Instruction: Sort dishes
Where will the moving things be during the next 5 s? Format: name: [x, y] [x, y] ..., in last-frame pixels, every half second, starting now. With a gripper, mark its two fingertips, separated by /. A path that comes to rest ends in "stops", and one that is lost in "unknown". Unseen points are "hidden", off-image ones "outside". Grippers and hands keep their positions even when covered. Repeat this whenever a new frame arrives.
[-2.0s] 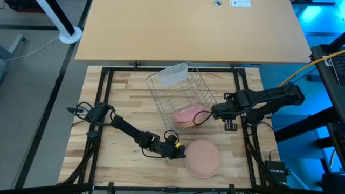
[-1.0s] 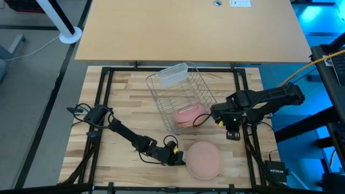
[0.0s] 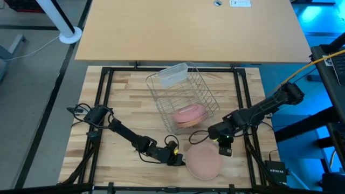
pale pink plate: [204, 160] [204, 160] [204, 160] [199, 164] [198, 166] stops
robot's left gripper: [185, 164]/[185, 164] [185, 164]/[185, 164] [185, 164]/[185, 164] [185, 163]/[185, 163] [188, 162]/[189, 162] [186, 167]/[188, 166] [169, 158]/[171, 158] [176, 161]/[178, 161] [178, 162]/[181, 162] [178, 161]/[181, 161] [179, 159]/[182, 159]
robot's right gripper: [222, 151]/[222, 150] [217, 145]/[218, 142] [217, 145]/[218, 142] [210, 151]/[211, 148] [210, 151]/[211, 148] [210, 151]/[211, 148] [210, 151]/[211, 148] [210, 151]/[211, 148] [209, 151]/[210, 148] stops

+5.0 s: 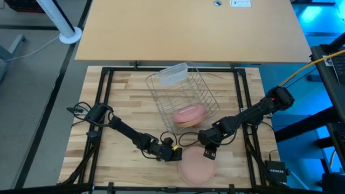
pale pink plate: [197, 165] [197, 165] [198, 166] [201, 168] [206, 170] [210, 164] [209, 154] [201, 138] [194, 99] [189, 80] [174, 78]
robot's left gripper: [179, 159]/[182, 159] [180, 158]/[182, 158] [180, 158]/[182, 157] [180, 158]/[182, 158] [181, 160]/[183, 159] [185, 162]/[187, 162] [192, 163]/[193, 163] [192, 165]/[192, 165] [188, 145]/[185, 146] [169, 105]/[169, 109] [138, 74]/[141, 76]
robot's right gripper: [208, 153]/[209, 150] [208, 153]/[209, 151] [209, 155]/[210, 152] [209, 155]/[210, 155] [211, 154]/[211, 154] [212, 148]/[212, 148] [213, 132]/[213, 132] [206, 116]/[206, 116] [206, 81]/[206, 81] [202, 65]/[202, 65] [184, 63]/[184, 63]

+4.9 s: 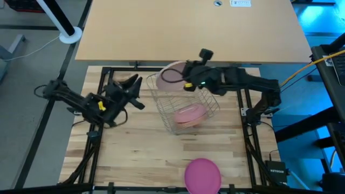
pale pink plate: [175, 77] [169, 80] [169, 81] [168, 81] [166, 83] [165, 84] [168, 86] [171, 89] [173, 90] stops
robot's left gripper: [138, 75]/[141, 77] [148, 82]/[150, 85] [153, 80]/[155, 83] [152, 75]/[154, 77] [153, 76]/[153, 76] [152, 74]/[152, 74] [150, 72]/[150, 72] [158, 80]/[158, 80] [161, 80]/[161, 80] [163, 80]/[163, 80] [164, 79]/[164, 79]
robot's right gripper: [187, 62]/[187, 62] [180, 66]/[180, 66] [179, 67]/[179, 67] [178, 68]/[178, 68] [177, 69]/[177, 69] [175, 72]/[177, 67] [175, 75]/[179, 69] [190, 86]/[195, 82] [191, 90]/[196, 87] [192, 90]/[196, 86] [195, 95]/[198, 91]

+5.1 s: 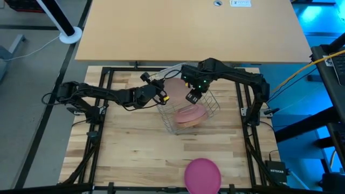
robot's left gripper: [164, 79]/[164, 79] [169, 86]/[169, 86] [169, 86]/[169, 86] [168, 83]/[168, 83] [168, 84]/[168, 84] [169, 87]/[169, 87] [169, 87]/[169, 87] [169, 87]/[169, 87] [168, 85]/[168, 85] [167, 82]/[167, 82] [167, 82]/[167, 82]
robot's right gripper: [196, 97]/[199, 93] [196, 97]/[199, 93] [195, 98]/[198, 95] [195, 93]/[198, 90] [192, 101]/[194, 96] [196, 100]/[199, 96] [196, 97]/[199, 93] [193, 94]/[196, 90] [194, 96]/[196, 91] [190, 95]/[193, 91] [191, 105]/[193, 100]

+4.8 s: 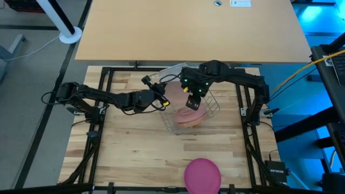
pale pink plate: [177, 94] [177, 95] [176, 96] [176, 97] [176, 98] [177, 99] [177, 102] [179, 104] [181, 107] stops
robot's left gripper: [167, 82]/[167, 82] [167, 83]/[167, 83] [167, 85]/[167, 85] [168, 88]/[168, 88] [170, 91]/[170, 91] [171, 91]/[171, 91] [174, 95]/[174, 96] [175, 98]/[176, 99] [177, 104]/[177, 104] [178, 106]/[178, 106] [175, 97]/[175, 98]
robot's right gripper: [191, 103]/[193, 98] [187, 103]/[189, 98] [190, 96]/[192, 91] [189, 96]/[190, 91] [190, 95]/[191, 90] [187, 94]/[189, 89] [191, 97]/[193, 92] [193, 105]/[194, 100] [191, 113]/[193, 109] [193, 111]/[195, 107] [195, 109]/[197, 105]

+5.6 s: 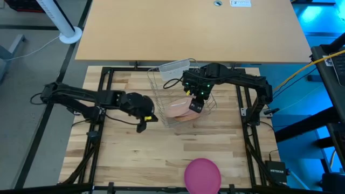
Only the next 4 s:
pale pink plate: [181, 107] [181, 107] [181, 107] [182, 107] [184, 106] [185, 106] [186, 106] [189, 105] [190, 104]
robot's left gripper: [158, 120]/[158, 120] [166, 118]/[166, 119] [167, 118]/[167, 119] [172, 111]/[172, 112] [171, 107]/[171, 108] [153, 95]/[153, 96] [148, 93]/[149, 93] stops
robot's right gripper: [195, 106]/[198, 102] [196, 106]/[198, 102] [195, 106]/[198, 102] [195, 106]/[197, 101] [181, 105]/[183, 101] [173, 114]/[175, 110] [172, 118]/[174, 113] [178, 115]/[180, 111] [171, 109]/[173, 105]

